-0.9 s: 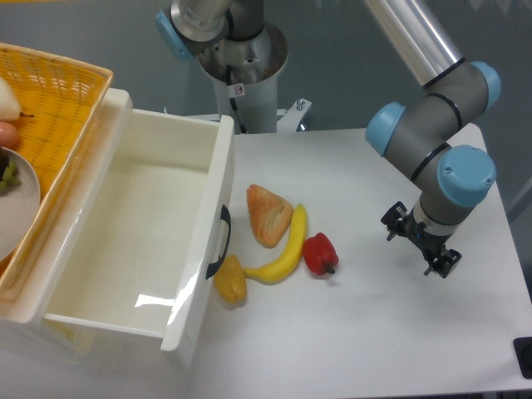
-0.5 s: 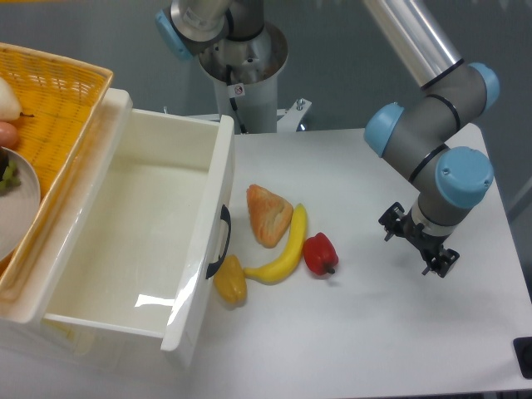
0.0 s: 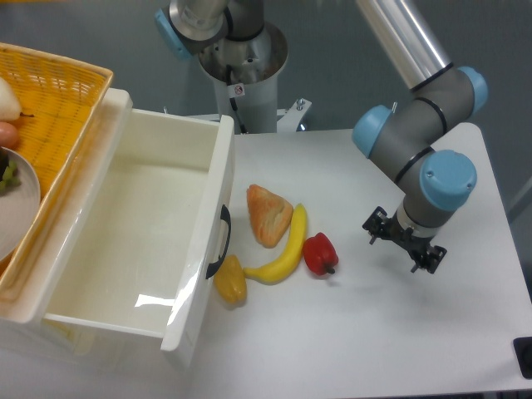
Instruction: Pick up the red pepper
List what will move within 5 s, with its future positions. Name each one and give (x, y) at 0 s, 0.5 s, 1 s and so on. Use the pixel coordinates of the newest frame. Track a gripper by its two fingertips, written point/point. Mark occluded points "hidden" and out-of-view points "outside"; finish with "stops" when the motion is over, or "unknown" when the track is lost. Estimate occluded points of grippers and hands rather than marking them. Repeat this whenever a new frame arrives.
red pepper: (320, 254) (320, 254) (320, 254) (320, 254) (320, 254) (320, 254) (321, 255) (322, 255) (324, 256) (344, 263) (372, 263)
gripper: (413, 269)/(376, 243) (398, 241)/(356, 229) (370, 239)/(329, 238) (348, 241)/(308, 243) (345, 243)/(305, 246) (344, 247)/(305, 250) (340, 253)/(301, 255) (337, 254)/(304, 256) (330, 256)/(312, 257) (343, 264)/(340, 264) (376, 263)/(373, 263)

